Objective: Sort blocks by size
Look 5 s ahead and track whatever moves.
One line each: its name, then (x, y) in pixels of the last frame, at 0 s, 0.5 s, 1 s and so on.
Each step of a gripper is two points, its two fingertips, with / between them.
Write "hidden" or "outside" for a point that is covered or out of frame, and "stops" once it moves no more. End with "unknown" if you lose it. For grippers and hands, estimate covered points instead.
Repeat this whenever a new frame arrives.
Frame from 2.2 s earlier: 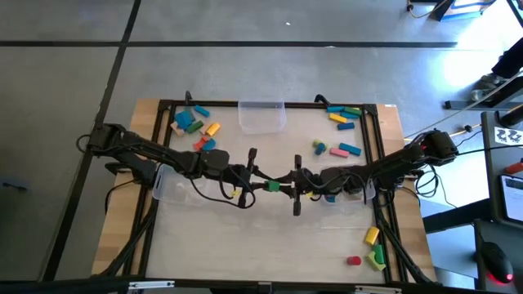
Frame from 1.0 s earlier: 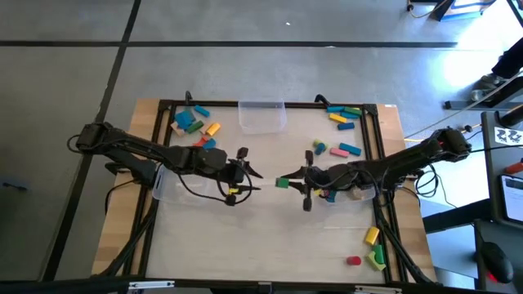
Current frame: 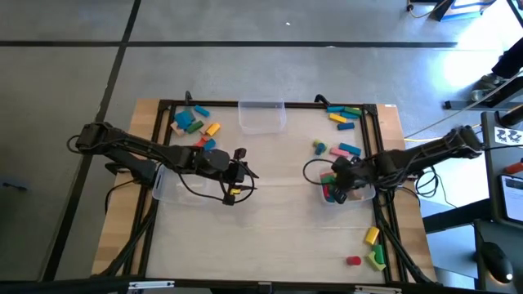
robot's left gripper: (259, 178)/(257, 188) (257, 178)/(255, 188) (256, 170)/(255, 179) (227, 132)/(231, 139) (194, 119)/(201, 124) (184, 125)/(190, 130) (179, 128)/(185, 133) (179, 131)/(183, 135) (181, 134)/(181, 135) (185, 131)/(186, 132) (199, 129)/(201, 131)
robot's right gripper: (333, 184)/(334, 182) (339, 188)/(342, 185) (339, 196)/(347, 188) (325, 181)/(333, 172) (310, 178)/(316, 168) (304, 183)/(310, 172) (303, 185)/(309, 175) (303, 186)/(309, 175) (303, 185)/(308, 174) (304, 182)/(308, 170) (300, 183)/(304, 171)

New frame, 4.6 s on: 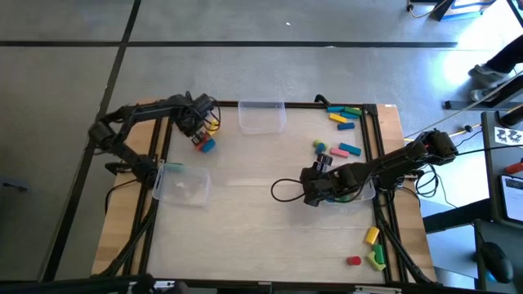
plain wooden block: hidden hidden hidden (241, 154) (250, 163) (255, 165) (256, 164) (256, 164) (274, 166) (298, 168) (316, 169)
robot's left gripper: (187, 130)/(188, 131) (204, 130)/(204, 132) (226, 143)/(227, 145) (245, 159)/(245, 161) (254, 166)/(254, 168) (257, 167)/(256, 169) (257, 166)/(257, 168) (257, 165)/(256, 168) (253, 160)/(251, 169) (236, 149)/(236, 157) (237, 149)/(237, 157)
robot's right gripper: (303, 182)/(308, 170) (300, 183)/(304, 171) (299, 181)/(304, 169) (292, 182)/(296, 170) (271, 177)/(273, 164) (257, 174)/(258, 162) (254, 170)/(254, 161) (252, 166)/(252, 164) (255, 169)/(256, 166) (287, 168)/(288, 165) (323, 179)/(324, 177)

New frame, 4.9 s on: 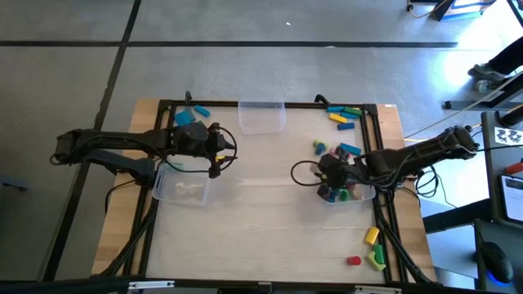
plain wooden block: (316, 169) hidden hidden (349, 195) stops
robot's left gripper: (237, 149)/(237, 157) (237, 149)/(238, 157) (238, 148)/(238, 157) (238, 149)/(238, 157) (237, 149)/(238, 157) (238, 149)/(238, 157) (238, 149)/(239, 158) (245, 155)/(245, 163) (246, 158)/(246, 166) (246, 157)/(246, 166) (239, 155)/(239, 164)
robot's right gripper: (316, 174)/(317, 172) (344, 188)/(346, 186) (343, 190)/(346, 187) (334, 185)/(343, 178) (326, 156)/(335, 150) (324, 148)/(333, 142) (321, 149)/(330, 144) (317, 148)/(326, 143) (317, 150)/(326, 145) (319, 149)/(323, 146) (306, 139)/(311, 135)

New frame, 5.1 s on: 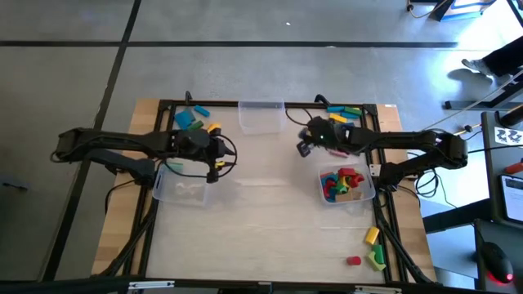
small blue cylinder: hidden (284, 117) (276, 114) hidden hidden (278, 126) stops
light green cylinder: hidden (320, 146) (319, 150) (319, 155) (318, 162) (317, 169) hidden hidden hidden hidden hidden
robot's right gripper: (301, 134)/(306, 131) (282, 118)/(286, 114) (275, 117)/(279, 113) (274, 122)/(278, 118) (274, 123)/(278, 118) (271, 122)/(277, 114) (303, 157)/(307, 146) (311, 173)/(314, 162) (317, 178)/(319, 168) (318, 178)/(320, 167) (310, 168)/(313, 157)

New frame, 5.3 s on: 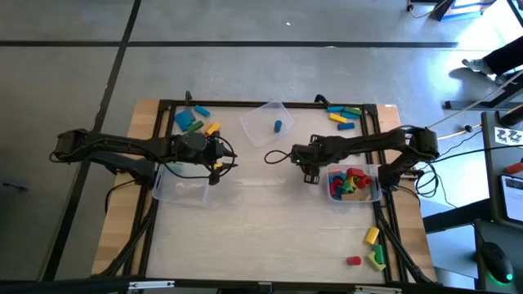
light green cylinder: hidden hidden hidden hidden hidden (266, 127) (265, 127) (263, 130) (260, 135) stops
robot's left gripper: (237, 157)/(238, 165) (237, 157)/(238, 165) (237, 157)/(238, 165) (237, 157)/(237, 165) (237, 157)/(237, 165) (237, 157)/(237, 165) (237, 157)/(237, 165) (237, 157)/(237, 166) (237, 157)/(237, 165) (227, 150)/(228, 158) (207, 140)/(212, 146)
robot's right gripper: (309, 167)/(311, 156) (318, 165)/(320, 154) (316, 162)/(318, 152) (314, 160)/(315, 154) (277, 139)/(279, 133) (259, 128)/(262, 123) (261, 128)/(264, 122) stops

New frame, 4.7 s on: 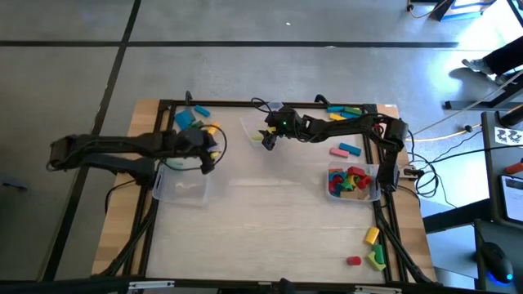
thick blue cylinder: hidden hidden (208, 145) (208, 145) (208, 145) (210, 147) (220, 157) (225, 162) (232, 169) stops
robot's left gripper: (218, 145)/(220, 152) (203, 139)/(208, 144) (198, 141)/(203, 145) (192, 139)/(198, 142) (192, 143)/(198, 146) (197, 143)/(202, 146) (200, 142)/(205, 146) (203, 143)/(207, 147) (203, 142)/(208, 147) (209, 133)/(214, 138) (206, 137)/(213, 146)
robot's right gripper: (259, 130)/(266, 121) (262, 132)/(268, 121) (275, 166)/(279, 154) (276, 172)/(280, 160) stops

